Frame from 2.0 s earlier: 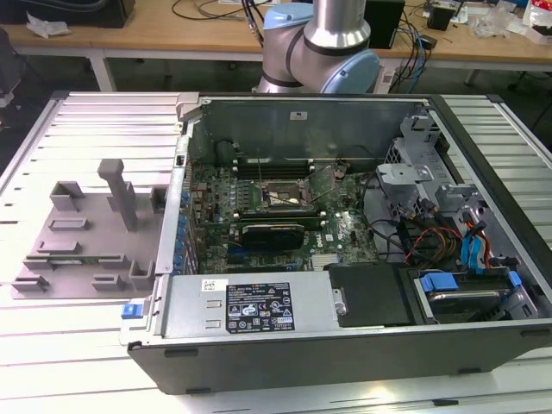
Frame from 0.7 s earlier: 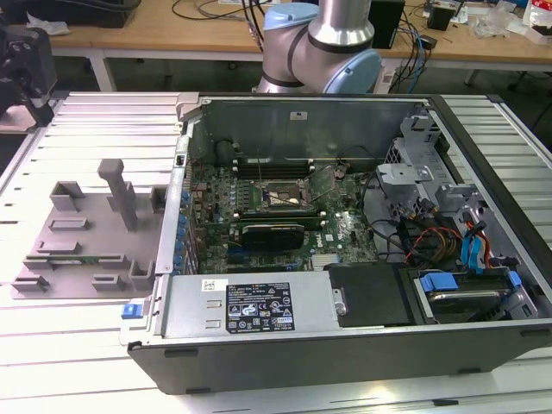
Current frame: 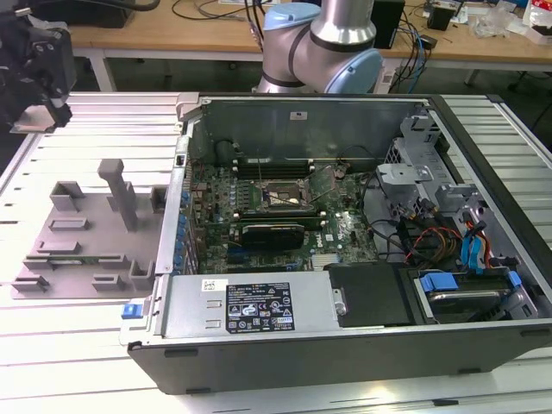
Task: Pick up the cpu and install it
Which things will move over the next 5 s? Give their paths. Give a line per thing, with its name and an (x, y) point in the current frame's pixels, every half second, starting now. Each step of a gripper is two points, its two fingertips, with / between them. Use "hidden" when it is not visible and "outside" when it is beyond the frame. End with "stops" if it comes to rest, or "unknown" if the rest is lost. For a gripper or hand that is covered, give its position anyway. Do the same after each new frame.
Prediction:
square silver CPU chip: (33, 120) (46, 119) (62, 119) (84, 119) (105, 119) (127, 119) (148, 119) (170, 118) (195, 117) (225, 118) (250, 118)
gripper: (67, 129)/(29, 129) (78, 129)/(40, 129) (95, 129)/(56, 129) (115, 129)/(77, 128) (134, 129)/(96, 128) (155, 128)/(117, 128) (171, 128)/(134, 128) (193, 128)/(156, 127) (219, 127)/(182, 127) (249, 127)/(212, 126) (270, 126)/(234, 126)

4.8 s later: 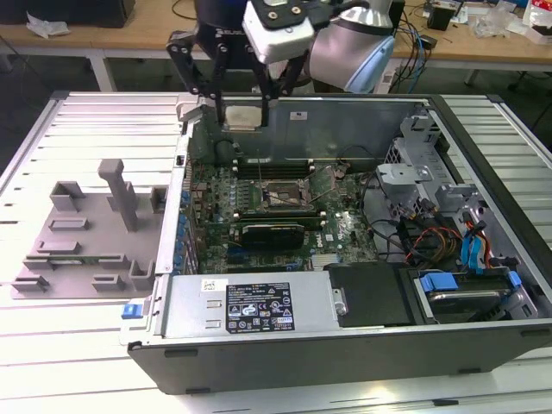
square silver CPU chip: (242, 118) (263, 118) (283, 118) (295, 122) (301, 129) (307, 135) (307, 149) (306, 158) (304, 166) stops
gripper: (260, 127)/(223, 126) (282, 126)/(246, 126) (300, 126)/(264, 126) (324, 126)/(288, 125) (328, 128)/(293, 128) (326, 140)/(291, 139) (323, 154)/(290, 154) (321, 163)/(289, 163) (319, 171)/(288, 171) (318, 179)/(287, 178) (315, 176)/(286, 175)

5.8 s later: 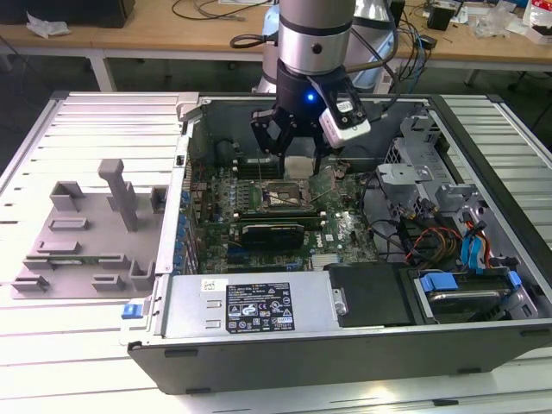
gripper: (313, 172)/(284, 171) (310, 169)/(282, 168) (306, 167)/(278, 168) (303, 167)/(276, 167) (303, 167)/(275, 167) (303, 167)/(276, 167) (303, 167)/(276, 167) (304, 170)/(277, 165) stops

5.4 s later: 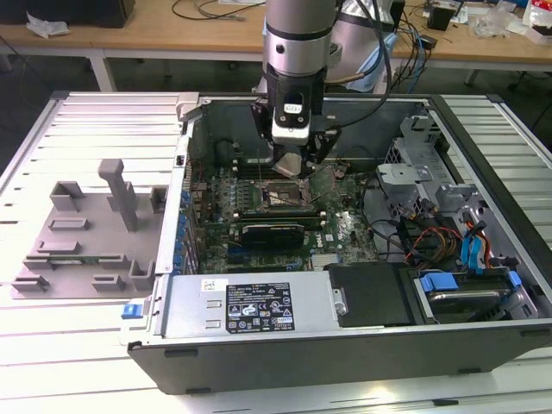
square silver CPU chip: (289, 165) (289, 165) (289, 166) (289, 167) (289, 167) (290, 168) (290, 169) (289, 170) (288, 171) (286, 174) (283, 178)
gripper: (304, 175)/(281, 164) (303, 177)/(283, 163) (302, 178)/(284, 163) (301, 179)/(286, 163) (299, 181)/(287, 163) (298, 182)/(288, 163) (295, 183)/(290, 164) (294, 184)/(290, 165) (294, 184)/(289, 166) (289, 189)/(285, 170) (289, 192)/(285, 173)

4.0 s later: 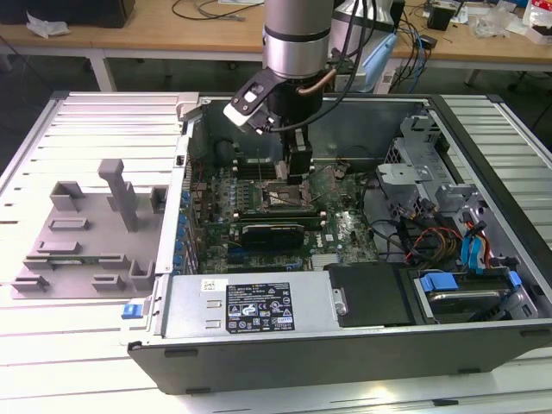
square silver CPU chip: (288, 171) (286, 174) (283, 178) (283, 179) (283, 180) (283, 181) (283, 182) (282, 183) (282, 185) (281, 187) (281, 189)
gripper: (294, 184)/(289, 166) (289, 189)/(285, 170) (289, 192)/(285, 173) (288, 192)/(285, 173) (288, 193)/(284, 174) (288, 194)/(284, 175) (288, 196)/(284, 177) (287, 197)/(284, 178) (287, 196)/(284, 178) (286, 200)/(283, 182) (286, 203)/(283, 184)

